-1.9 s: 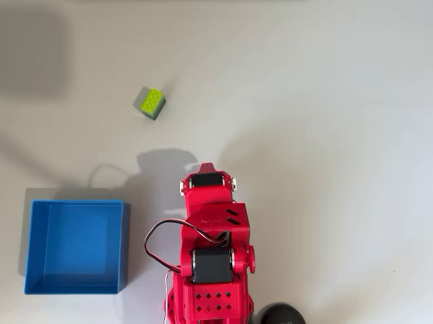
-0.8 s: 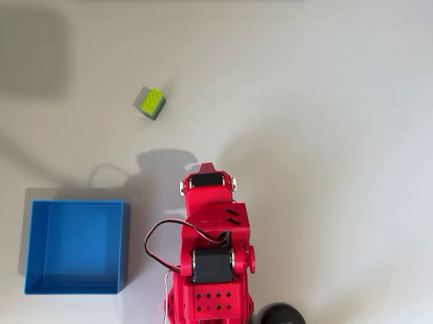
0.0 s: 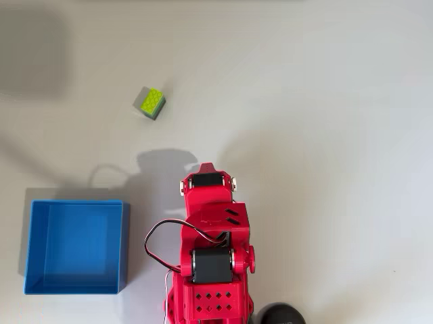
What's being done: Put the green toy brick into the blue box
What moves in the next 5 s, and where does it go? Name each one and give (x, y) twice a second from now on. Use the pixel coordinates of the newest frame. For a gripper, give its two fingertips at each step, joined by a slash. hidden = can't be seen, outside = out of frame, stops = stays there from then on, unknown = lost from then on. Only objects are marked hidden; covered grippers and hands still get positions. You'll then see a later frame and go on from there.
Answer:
red robot gripper: (207, 163)/(207, 169) (207, 162)/(207, 168) (213, 151)/(213, 158) (210, 137)/(211, 143) (193, 119)/(197, 124) (152, 103)/(163, 113) (129, 94)/(149, 110) (127, 90)/(151, 109) (141, 89)/(163, 109) (142, 90)/(164, 110) (144, 95)/(162, 109)

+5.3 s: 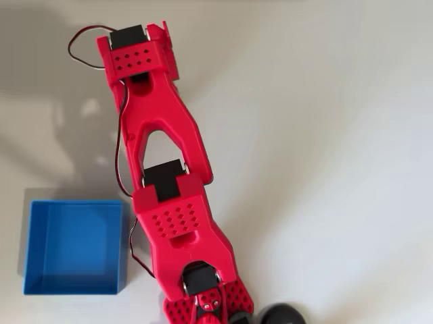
green toy brick: hidden hidden hidden (58, 227) (56, 227) (54, 228) (70, 232) (89, 236) stops
red robot gripper: (145, 98)/(160, 109) (112, 105)/(129, 115) (82, 171)/(93, 167) (51, 238)/(58, 219) (50, 238)/(58, 220) (50, 239)/(57, 222) (49, 247)/(60, 225) (54, 247)/(68, 223) (95, 186)/(102, 186) (183, 144)/(185, 151) (193, 155)/(195, 162)

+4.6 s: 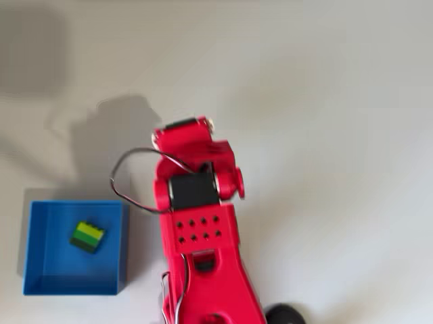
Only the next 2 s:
red robot gripper: (190, 148)/(191, 155) (194, 157)/(196, 164) (200, 161)/(200, 167) (201, 159)/(202, 165) (202, 157)/(203, 164)

